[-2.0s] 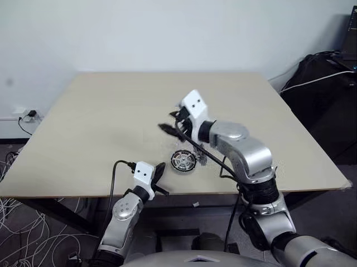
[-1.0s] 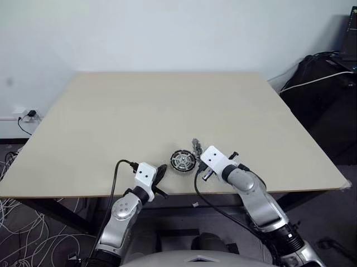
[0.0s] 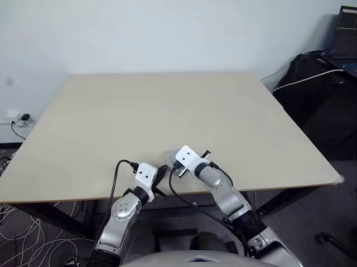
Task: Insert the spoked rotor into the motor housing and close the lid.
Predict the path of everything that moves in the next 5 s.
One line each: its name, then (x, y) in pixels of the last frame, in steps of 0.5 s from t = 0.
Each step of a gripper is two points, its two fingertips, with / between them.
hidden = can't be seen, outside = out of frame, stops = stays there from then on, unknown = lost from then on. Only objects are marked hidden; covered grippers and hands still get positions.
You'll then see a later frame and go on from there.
left gripper: (166, 165)/(167, 165) (165, 165)/(167, 166) (165, 166)/(167, 166) (164, 166)/(166, 166) (163, 165)/(164, 166) (162, 165)/(164, 165) (162, 166)/(164, 166) (162, 167)/(164, 168) (162, 168)/(164, 169) (163, 165)/(165, 166) (172, 147)/(174, 148)
right gripper: (176, 154)/(178, 152) (172, 148)/(176, 144) (169, 164)/(180, 145) (170, 165)/(180, 148) (173, 166)/(183, 150) (175, 163)/(184, 149) (176, 164)/(185, 150) stops

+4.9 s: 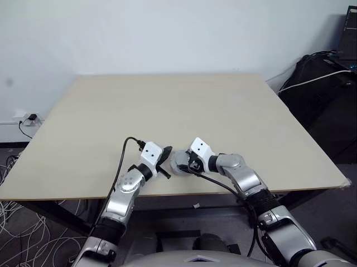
left gripper: (170, 146)/(172, 147) (178, 150)/(180, 152) (177, 152)/(178, 154) (182, 156)/(183, 158) stops
right gripper: (178, 165)/(186, 151) (176, 165)/(185, 152) (175, 165)/(185, 152) (175, 166)/(184, 152) (173, 168)/(184, 152) (173, 168)/(184, 152) (175, 167)/(187, 152) (184, 167)/(196, 152) (196, 162)/(210, 154) (190, 159)/(200, 159) (185, 156)/(190, 164)

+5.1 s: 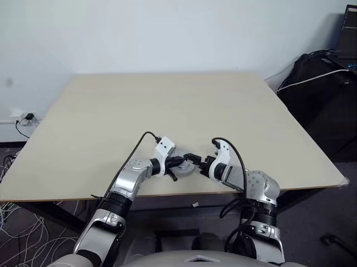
grey motor housing with hinged lid: (182, 164) (181, 164) (178, 164) (178, 163) (178, 163) (178, 163) (178, 163) (177, 165) (177, 164) (176, 159) (172, 151)
left gripper: (184, 158)/(185, 160) (184, 158)/(185, 160) (184, 158)/(185, 160) (180, 159)/(181, 161) (176, 157)/(177, 159) (173, 156)/(174, 157) (171, 154)/(172, 156) (171, 154)/(172, 156) (164, 144)/(166, 145) (158, 152)/(158, 155) (157, 161)/(156, 166)
right gripper: (184, 156)/(188, 165) (183, 157)/(187, 166) (183, 157)/(186, 166) (181, 158)/(184, 166) (181, 158)/(185, 166) (181, 160)/(185, 167) (183, 162)/(186, 168) (182, 165)/(185, 170) (184, 163)/(186, 169) (183, 158)/(185, 164) (180, 150)/(182, 156)

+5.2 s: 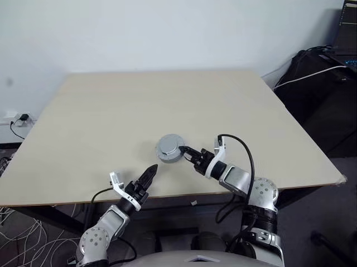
grey motor housing with hinged lid: (170, 149) (165, 153) (160, 159) (156, 162) (158, 163) (155, 162) (138, 152) (123, 144) (115, 140) (112, 144) (111, 147)
left gripper: (157, 164)/(155, 170) (157, 160)/(154, 169) (157, 158)/(154, 168) (156, 155)/(154, 166) (157, 155)/(154, 166) (154, 154)/(151, 165) (136, 145)/(134, 155) (120, 137)/(120, 147) (111, 133)/(113, 144) (108, 134)/(111, 146) (107, 137)/(110, 150)
right gripper: (178, 147)/(181, 154) (174, 151)/(176, 158) (169, 157)/(172, 164) (165, 161)/(169, 168) (164, 157)/(169, 166) (168, 152)/(173, 161) (174, 155)/(186, 157) (174, 160)/(190, 157) (173, 162)/(190, 159) stops

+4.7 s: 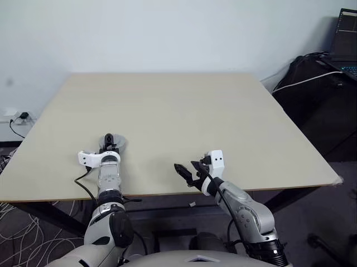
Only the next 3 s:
left gripper: (109, 134)/(111, 147) (107, 139)/(109, 152) (116, 159)/(115, 167) (127, 152)/(150, 154) (134, 155)/(157, 162) stops
right gripper: (174, 164)/(191, 161) (173, 164)/(190, 161) (174, 165)/(191, 162) (195, 165)/(216, 157) (200, 172)/(221, 165) stops

